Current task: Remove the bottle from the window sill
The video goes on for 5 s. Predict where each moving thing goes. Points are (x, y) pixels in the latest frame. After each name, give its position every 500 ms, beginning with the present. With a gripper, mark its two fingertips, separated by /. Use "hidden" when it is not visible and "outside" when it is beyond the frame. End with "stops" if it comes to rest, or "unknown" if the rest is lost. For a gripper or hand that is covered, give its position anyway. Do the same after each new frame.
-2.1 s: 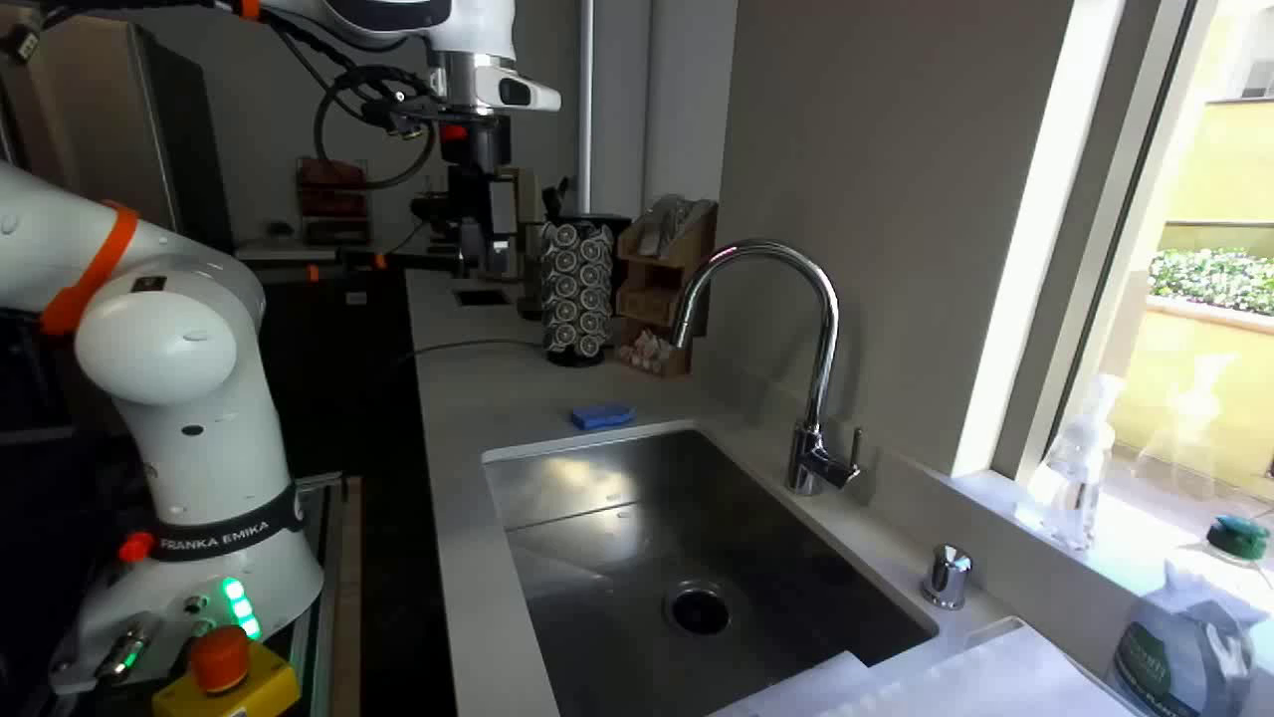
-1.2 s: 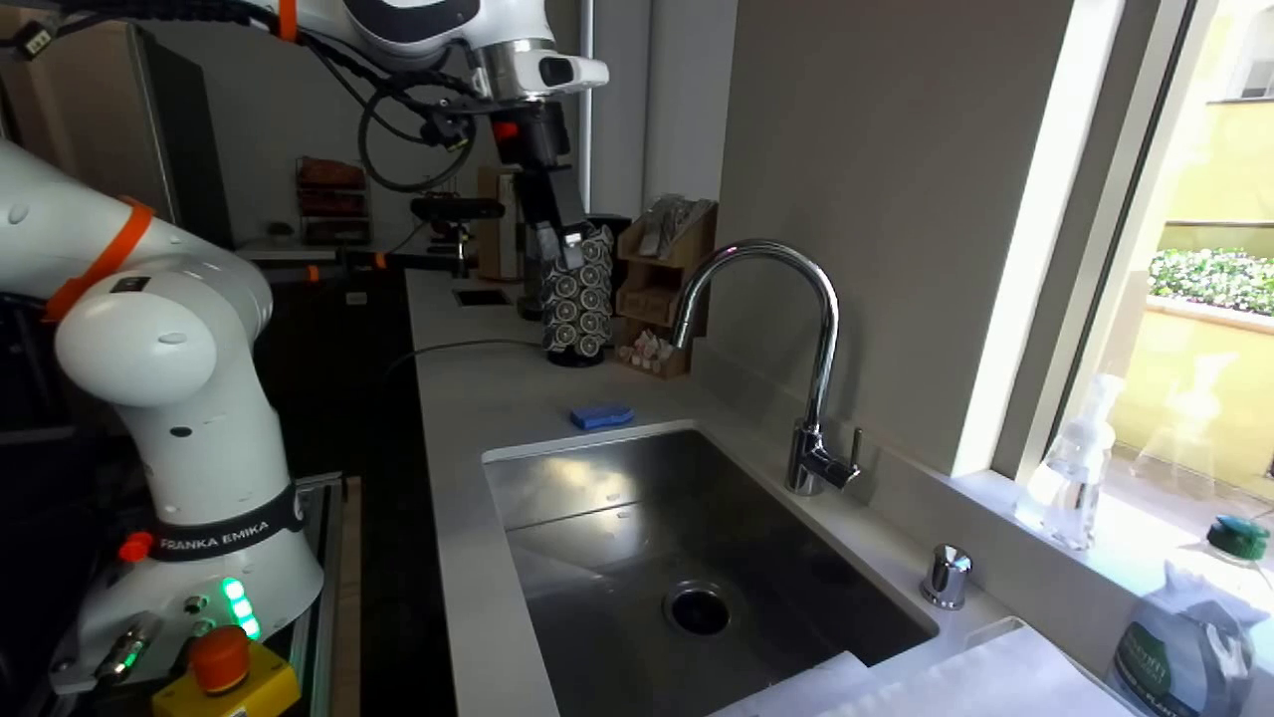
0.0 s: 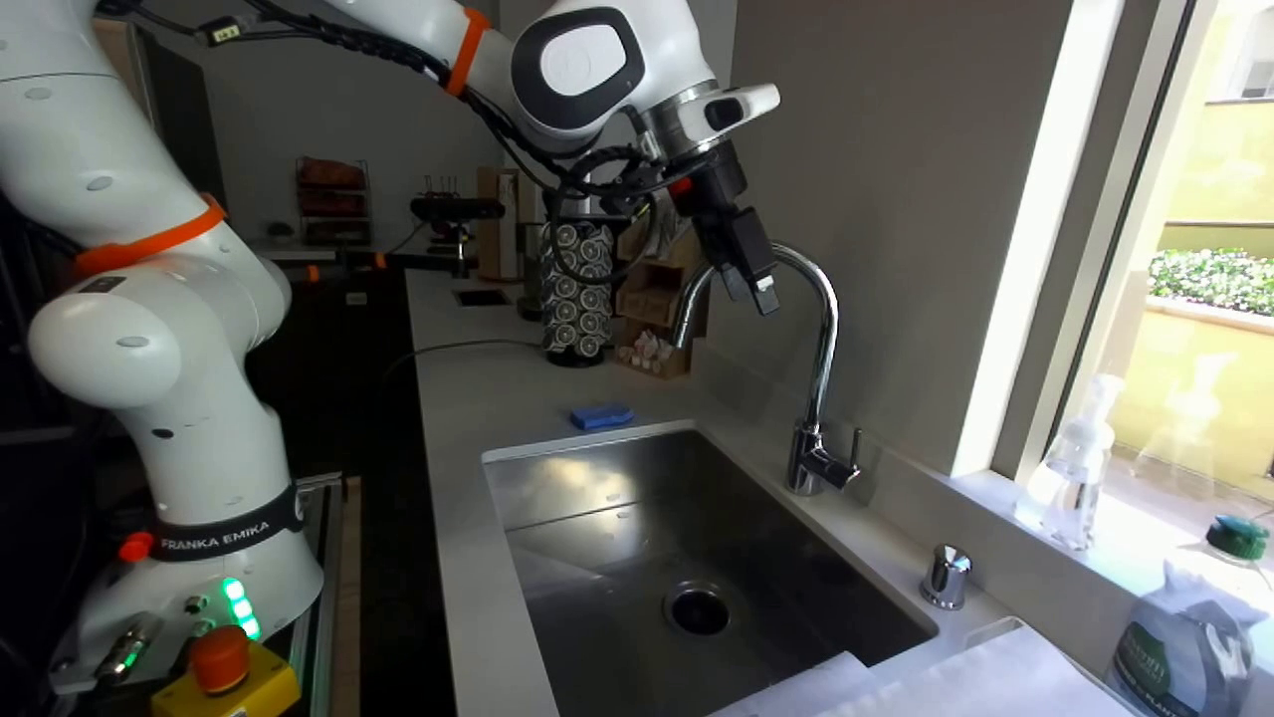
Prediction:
gripper: (772, 311)/(742, 300) (852, 325)/(823, 310) (943, 339)/(905, 321) (1046, 365)/(996, 342) (1045, 383)/(996, 357) (1059, 394)/(1001, 366) (1091, 406)/(1024, 372) (1114, 407)/(1042, 369) stops

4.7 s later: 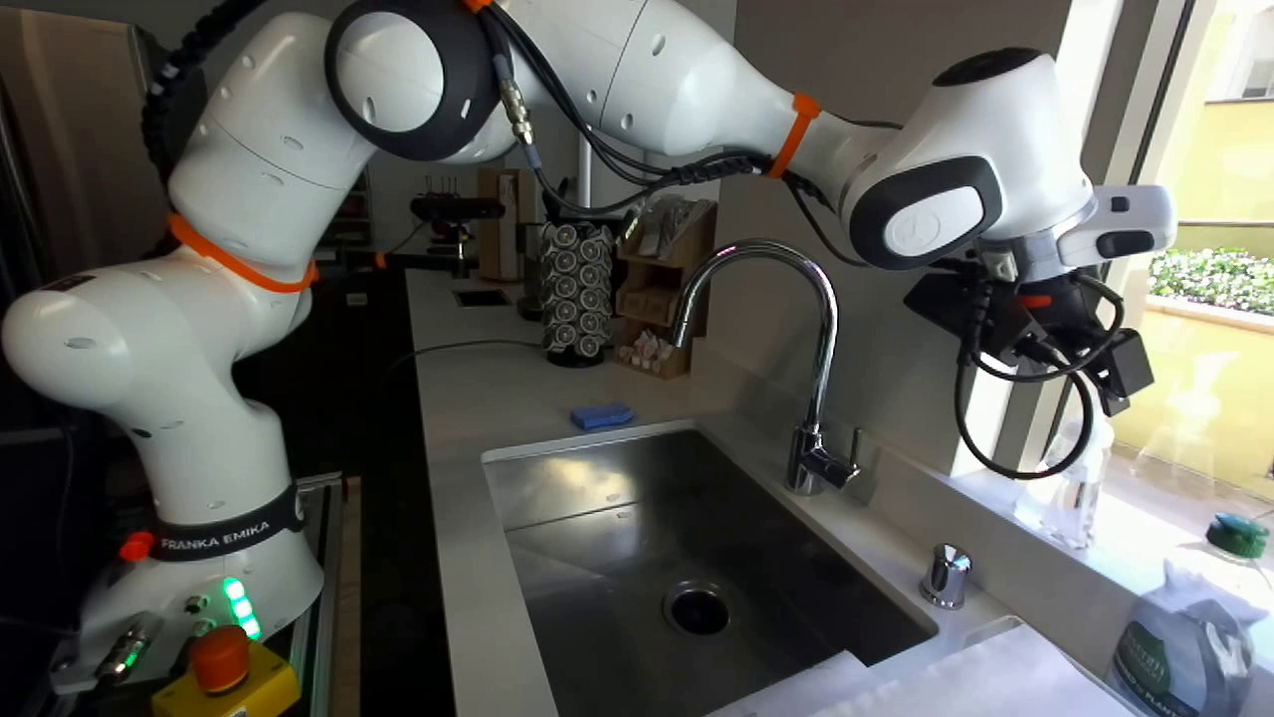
clear soap bottle with white pump: (1077, 464) (1075, 464) (1071, 460) (1067, 457) (1062, 456) (1063, 456) (1065, 453) (1074, 455) (1083, 429) (1064, 479) (1035, 559)
gripper: (1115, 411)/(1043, 373) (1108, 408)/(1059, 383) (1086, 394)/(1082, 393) (1100, 397)/(1066, 380) (1119, 395)/(1042, 359) (1106, 387)/(1048, 360) (1100, 386)/(1074, 374) (1108, 387)/(1081, 376) (1121, 362)/(1095, 351) (1082, 327)/(1057, 316) (1004, 331)/(983, 319)

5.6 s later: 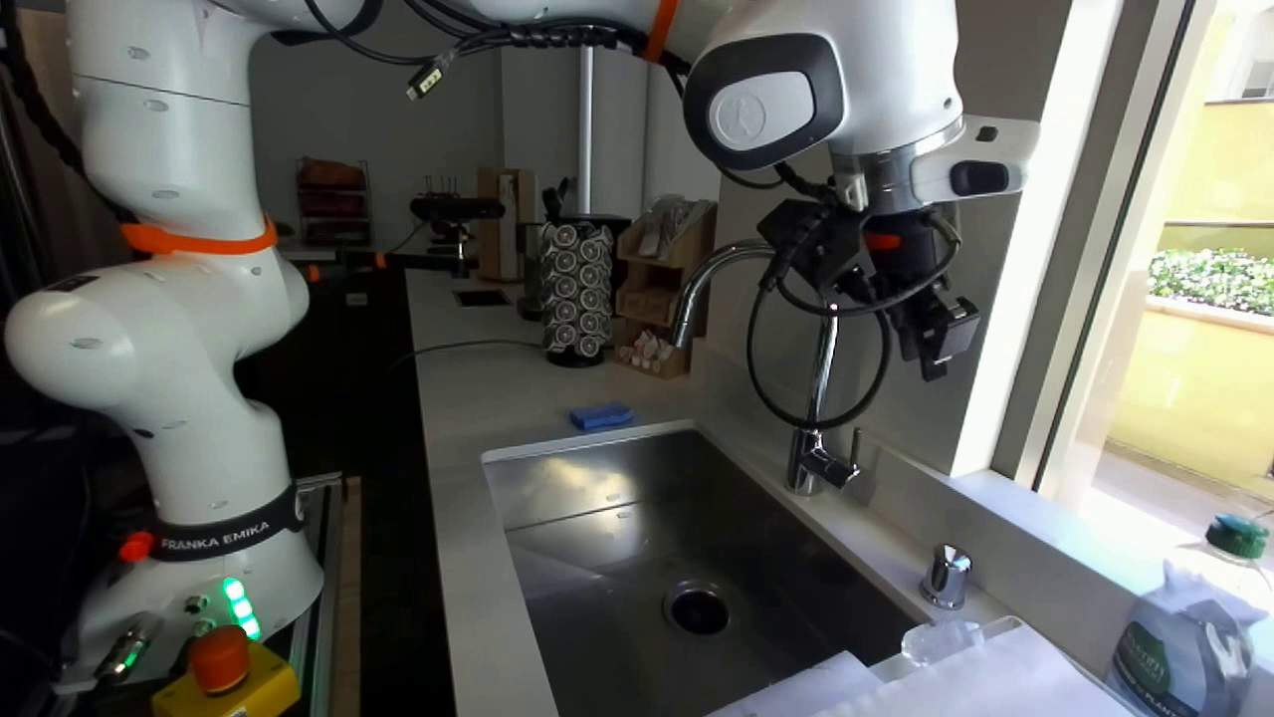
gripper: (936, 378)/(916, 360) (1040, 383)/(992, 343) (1087, 494)/(1042, 442) (1086, 568)/(1060, 511) (1022, 586)/(1019, 535) (1024, 589)/(1022, 538) (1011, 607)/(1023, 548) (995, 652)/(1014, 592) (987, 693)/(1010, 634) (979, 710)/(1011, 654) outside/(1010, 665)

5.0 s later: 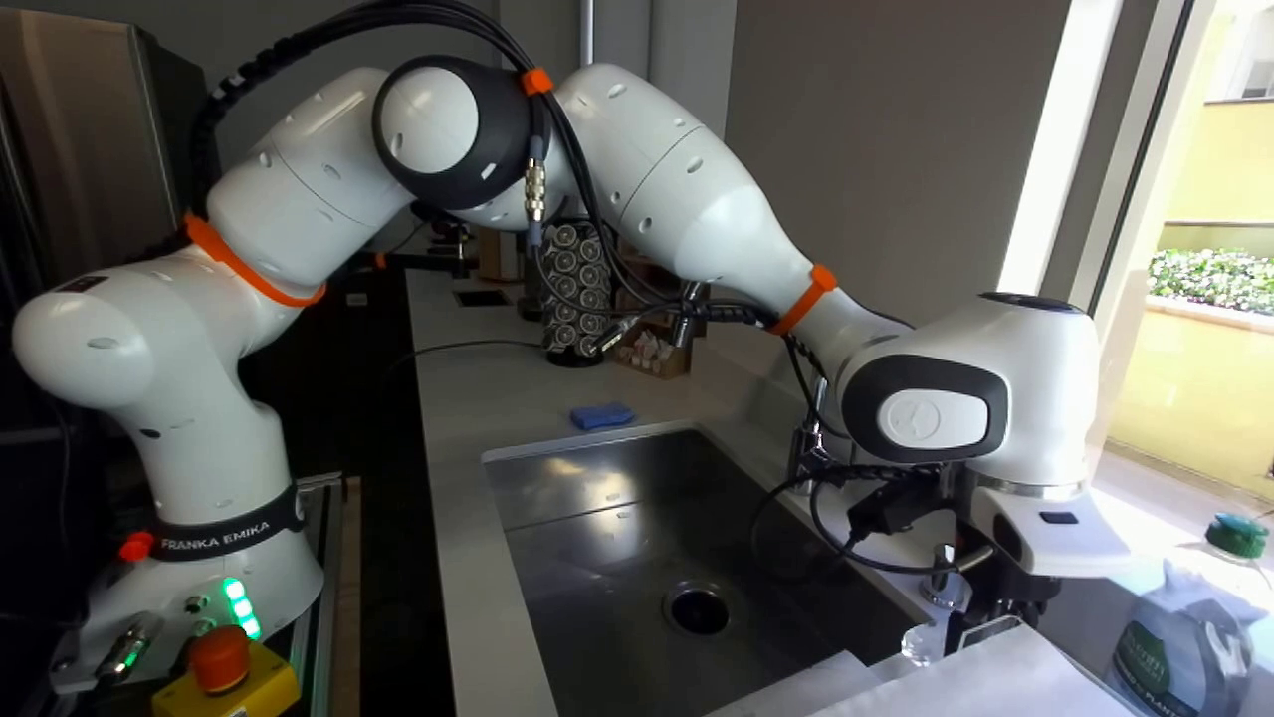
clear soap bottle with white pump: (1001, 655) (1002, 657) (1005, 663) (1008, 659) (1017, 642) (1015, 619) (1003, 607) (992, 595) (978, 588) (956, 596) (953, 599)
gripper: outside/(1010, 665) outside/(1014, 680) outside/(1018, 703) outside/(1022, 703) (1014, 676)/(1036, 647) (1006, 635)/(1023, 610) (1001, 609)/(1020, 583) (970, 608)/(992, 581) (964, 614)/(986, 587) (943, 622)/(961, 600) (945, 624)/(957, 600)

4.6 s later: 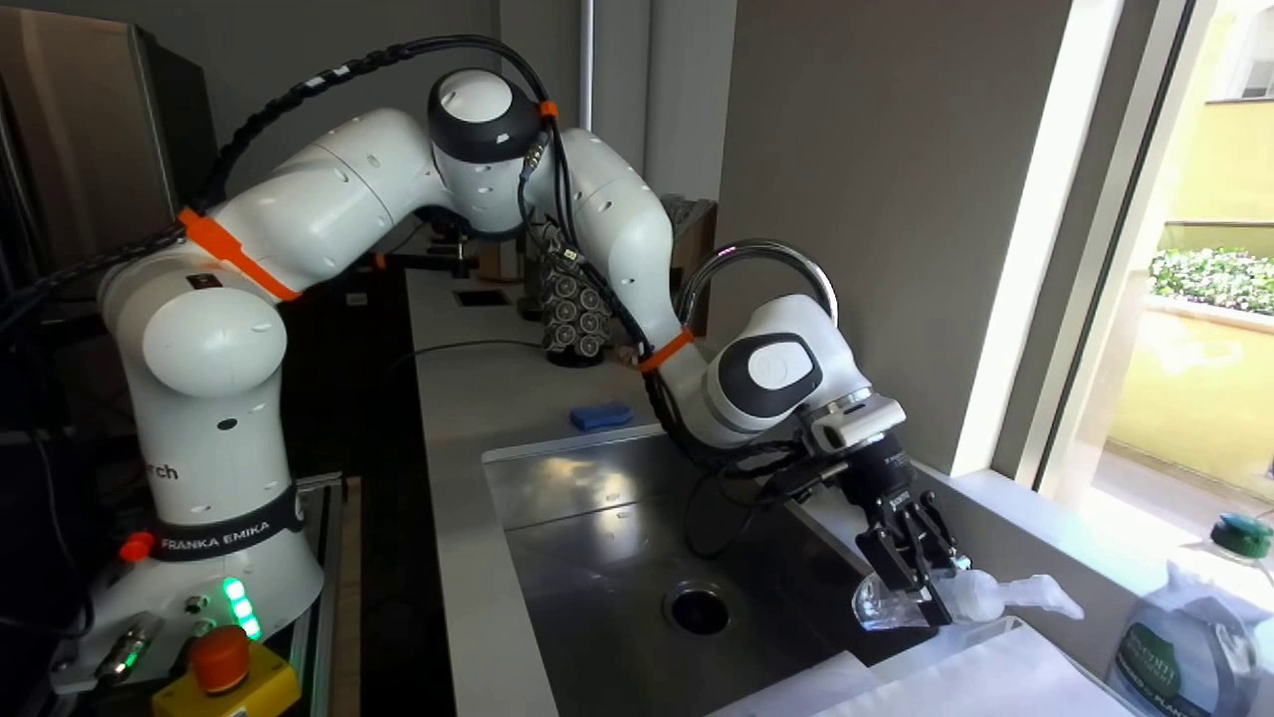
clear soap bottle with white pump: (952, 597) (960, 595) (988, 586) (1001, 608) (1004, 616) (1015, 622) (1036, 606) (1047, 584) (1038, 594) (1031, 599) (1022, 612)
gripper: (941, 621)/(957, 598) (949, 626)/(960, 601) (987, 600)/(996, 570) (994, 648)/(1008, 617) (997, 650)/(1010, 619) (1011, 662)/(1023, 631) (1037, 647)/(1046, 619) (1056, 612)/(1062, 588) (1046, 622)/(1052, 599) (1036, 628)/(1041, 605) (1029, 637)/(1034, 613)

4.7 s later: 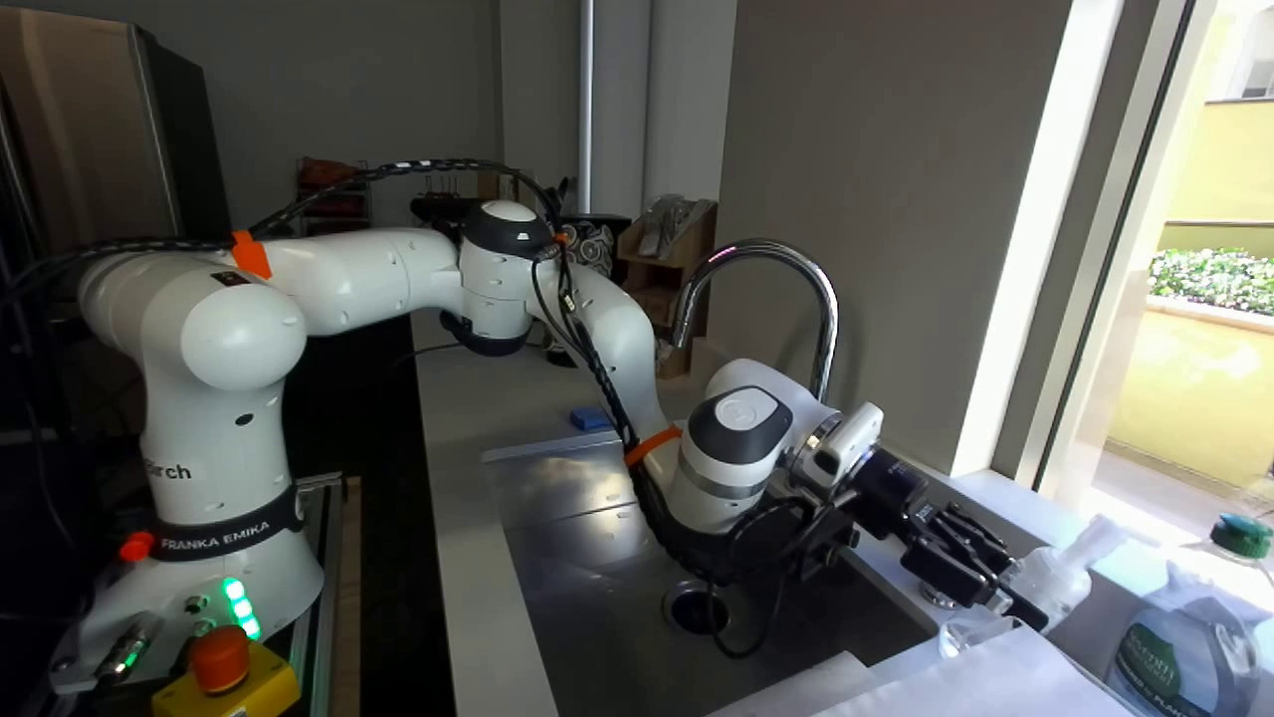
clear soap bottle with white pump: (1031, 599) (1014, 624) (1020, 622) (1030, 612) (1045, 591) (1043, 583) (1021, 591) (999, 599) (991, 612) (989, 623) (985, 623)
gripper: (1036, 626)/(1041, 602) (1012, 663)/(1018, 637) (1015, 662)/(1021, 635) (1039, 641)/(1043, 615) (1043, 632)/(1047, 606) (1078, 583)/(1079, 563) (1053, 589)/(1064, 572) (1003, 607)/(1026, 595) (987, 652)/(1012, 639) (987, 656)/(1020, 638) (978, 641)/(1025, 615)

